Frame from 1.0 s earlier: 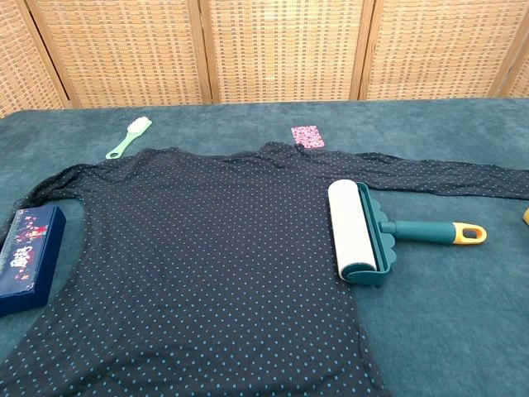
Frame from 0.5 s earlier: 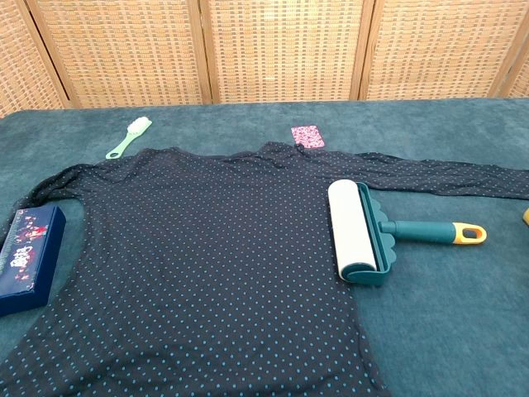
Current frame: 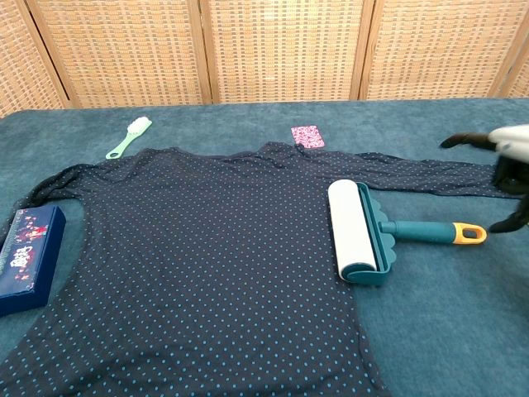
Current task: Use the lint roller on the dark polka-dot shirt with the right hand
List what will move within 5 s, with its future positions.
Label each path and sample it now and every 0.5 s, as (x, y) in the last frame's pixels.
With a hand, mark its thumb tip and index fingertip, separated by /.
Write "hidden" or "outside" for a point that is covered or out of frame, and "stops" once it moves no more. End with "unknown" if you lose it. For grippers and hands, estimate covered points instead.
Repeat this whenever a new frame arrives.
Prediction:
teal lint roller with white roll: (385, 232) (385, 232) (385, 232) (383, 229) (371, 212) (355, 187) (336, 189) (285, 212) (232, 246) (249, 239) (329, 196)
right robot hand: (489, 230)/(441, 146) (438, 245)/(417, 208) (426, 246)/(410, 218) (419, 239)/(406, 215) (412, 205)/(395, 186) (398, 167)/(379, 154) (371, 157)/(351, 149) (314, 180)/(295, 172) (258, 212)/(240, 201) (274, 204)/(257, 191) (353, 163)/(338, 150)

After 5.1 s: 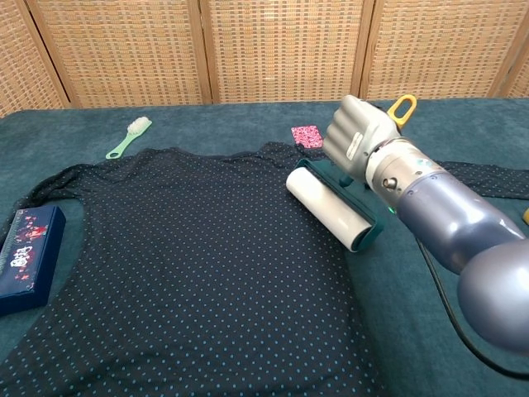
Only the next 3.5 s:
teal lint roller with white roll: (345, 187) (298, 210) (240, 241) (228, 251) (279, 224) (339, 198) (337, 208) (337, 208)
right robot hand: (369, 155)/(355, 142) (319, 178)/(304, 163) (264, 206)/(250, 191) (256, 213)/(243, 199) (308, 192)/(294, 177) (376, 166)/(354, 146) (405, 159)/(342, 117) (517, 156)/(479, 62)

